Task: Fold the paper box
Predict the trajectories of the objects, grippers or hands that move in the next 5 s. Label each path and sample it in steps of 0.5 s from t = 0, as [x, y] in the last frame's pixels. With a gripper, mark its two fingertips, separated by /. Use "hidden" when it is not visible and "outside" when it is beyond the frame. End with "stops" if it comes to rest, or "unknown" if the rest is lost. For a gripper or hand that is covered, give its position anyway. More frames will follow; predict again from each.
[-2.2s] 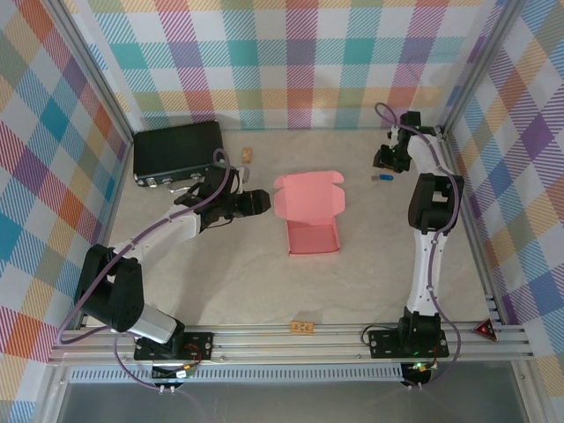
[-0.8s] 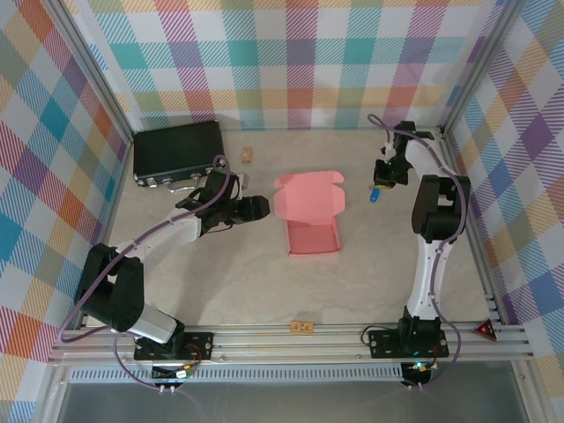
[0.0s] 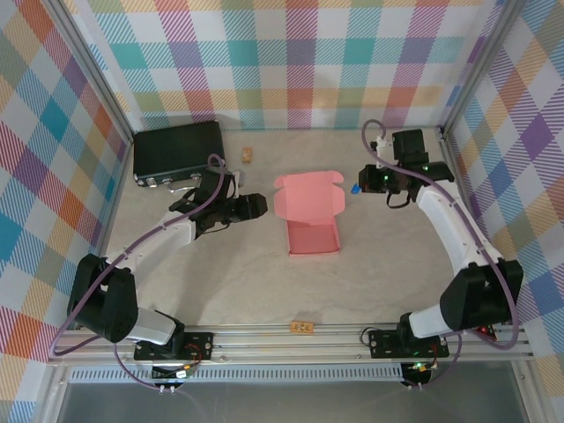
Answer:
small blue toy car: [358, 188] [328, 224] [310, 237] [306, 240] [306, 240] [306, 240] [306, 240] [306, 240] [305, 237] [305, 235] [304, 233]
robot's left gripper: [247, 209]/[263, 205] [245, 212]/[262, 208] [246, 212]/[262, 208] [246, 212]/[263, 209] [252, 201]/[269, 199] [261, 198]/[277, 198] [269, 192]/[284, 192] [274, 195]/[285, 195] [277, 196]/[284, 196] [280, 193]/[284, 193] [277, 187]/[282, 187]
robot's right gripper: [360, 181]/[360, 181] [327, 220]/[328, 220] [308, 232]/[309, 232] [312, 233]/[323, 234] [331, 208]/[345, 208] [341, 193]/[356, 190] [338, 189]/[351, 186] [334, 190]/[344, 188] [336, 194]/[342, 193] [339, 192]/[341, 191] [337, 190]/[339, 190]

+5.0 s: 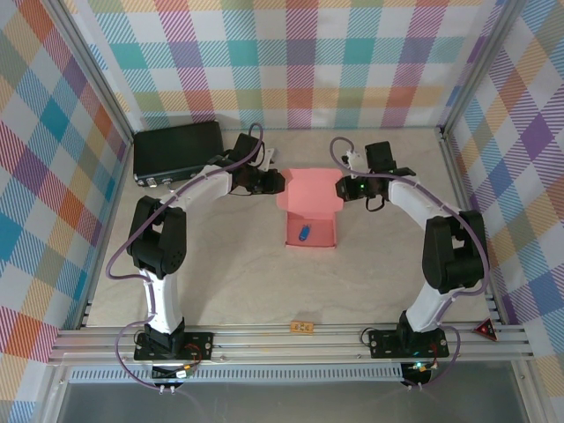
pink paper box: [310, 205] [309, 204] [306, 203] [300, 202] stops
small blue toy car: [304, 233] [302, 231] [298, 230] [293, 227] stops
robot's left gripper: [277, 187]/[282, 187] [277, 190]/[283, 189] [280, 189]/[282, 189] [274, 190]/[277, 190] [274, 185]/[276, 185] [274, 188]/[277, 188] [275, 189]/[276, 189] [274, 189]/[274, 189] [274, 179]/[274, 179] [273, 186]/[273, 186] [272, 187]/[272, 187]
robot's right gripper: [337, 190]/[339, 190] [335, 189]/[337, 189] [332, 189]/[334, 189] [328, 188]/[332, 187] [328, 191]/[332, 190] [326, 189]/[327, 189] [326, 192]/[327, 192] [324, 194]/[325, 193] [322, 184]/[323, 184] [320, 188]/[321, 188] [318, 189]/[319, 189]

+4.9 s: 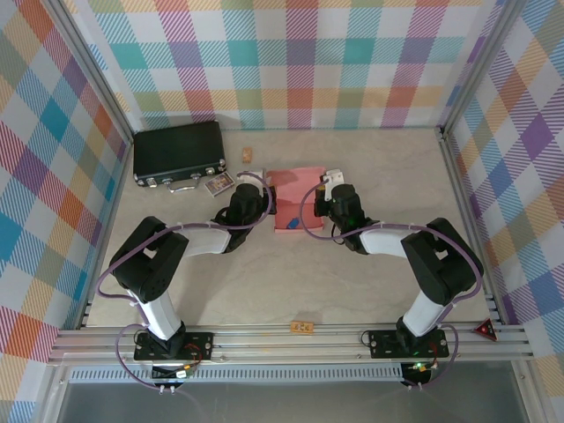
pink paper box: [298, 199] [298, 201] [296, 206] [294, 210] [293, 215] [291, 217] [289, 218] stops
small blue toy car: [293, 224] [292, 225] [291, 221] [289, 217] [288, 213] [285, 218] [282, 220] hidden hidden hidden hidden
robot's left gripper: [272, 187]/[272, 187] [273, 189]/[276, 189] [272, 192]/[273, 193] [273, 196]/[275, 196] [272, 208]/[275, 209] [269, 218]/[275, 218] [261, 223]/[274, 227] [250, 214]/[267, 219] [262, 195]/[280, 196] [269, 202]/[285, 203] [270, 209]/[286, 211]
robot's right gripper: [319, 189]/[319, 189] [318, 190]/[319, 190] [317, 193]/[318, 193] [317, 199]/[318, 199] [316, 210]/[317, 209] [315, 217]/[315, 217] [314, 218]/[314, 218] [314, 221]/[315, 220] [311, 224]/[321, 221] [320, 228]/[336, 223] [345, 229]/[362, 227]

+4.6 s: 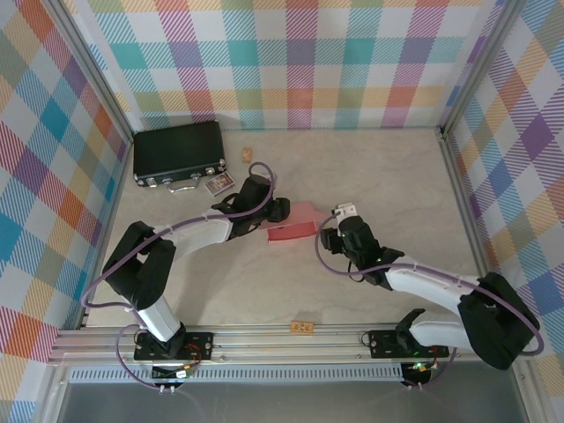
pink paper box: [290, 221] [290, 222] [291, 224] [292, 225] [291, 227] [288, 229] [287, 229] [288, 231] [294, 237] stops
robot's left gripper: [270, 204]/[285, 205] [271, 210]/[286, 211] [272, 214]/[287, 216] [272, 215]/[287, 217] [267, 221]/[282, 222] [258, 223]/[277, 223] [254, 205]/[274, 207] [265, 222]/[280, 223] [269, 238]/[282, 236] [270, 243]/[284, 239] [267, 239]/[276, 236]
robot's right gripper: [325, 229]/[341, 224] [347, 228]/[365, 226] [318, 212]/[333, 208] [312, 223]/[323, 220] [307, 218]/[317, 215] [306, 212]/[320, 207] [325, 227]/[341, 226] [327, 242]/[341, 242] [312, 241]/[325, 243] [304, 235]/[315, 238] [303, 236]/[311, 239]

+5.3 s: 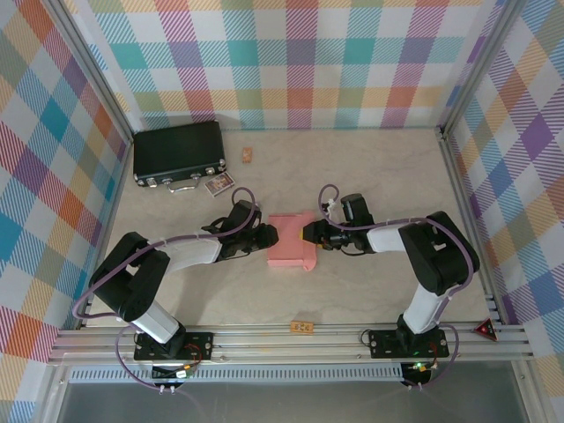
pink paper box: [292, 240] [288, 235] [286, 228] stops
robot's left gripper: [267, 238]/[274, 236] [266, 234]/[275, 231] [265, 229]/[275, 225] [265, 233]/[275, 229] [259, 230]/[270, 225] [264, 226]/[274, 222] [262, 224]/[273, 220] [247, 206]/[267, 201] [266, 202]/[292, 204] [275, 213]/[296, 220] [278, 214]/[294, 221]
robot's right gripper: [299, 237]/[305, 240] [296, 233]/[301, 236] [286, 224]/[292, 226] [280, 209]/[287, 211] [287, 204]/[295, 205] [290, 217]/[299, 219] [287, 222]/[295, 224] [288, 214]/[298, 217] [332, 210]/[344, 215] [340, 223]/[353, 228] [341, 224]/[354, 229]

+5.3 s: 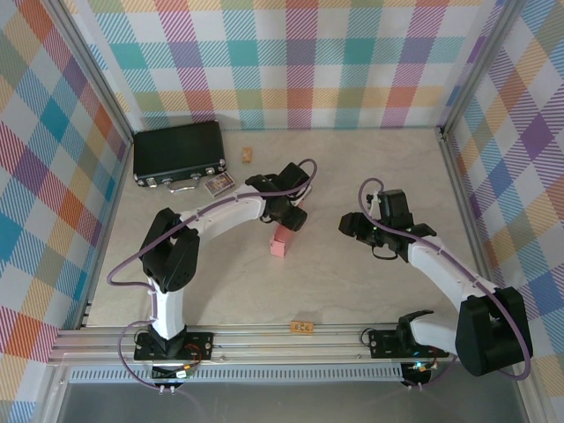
robot's left gripper: [282, 212]/[296, 221] [283, 210]/[293, 222] [291, 211]/[295, 225] [298, 213]/[298, 228] [301, 205]/[301, 226] [289, 187]/[297, 211] [240, 196]/[265, 209] [243, 215]/[262, 223] [249, 216]/[264, 221] [252, 218]/[263, 222] [253, 218]/[262, 221]
robot's right gripper: [342, 225]/[354, 230] [343, 225]/[356, 230] [345, 229]/[358, 235] [349, 233]/[362, 239] [350, 235]/[363, 241] [346, 222]/[361, 225] [333, 211]/[345, 206] [327, 212]/[335, 204] [324, 213]/[331, 205] [320, 210]/[326, 203] [321, 211]/[326, 205]

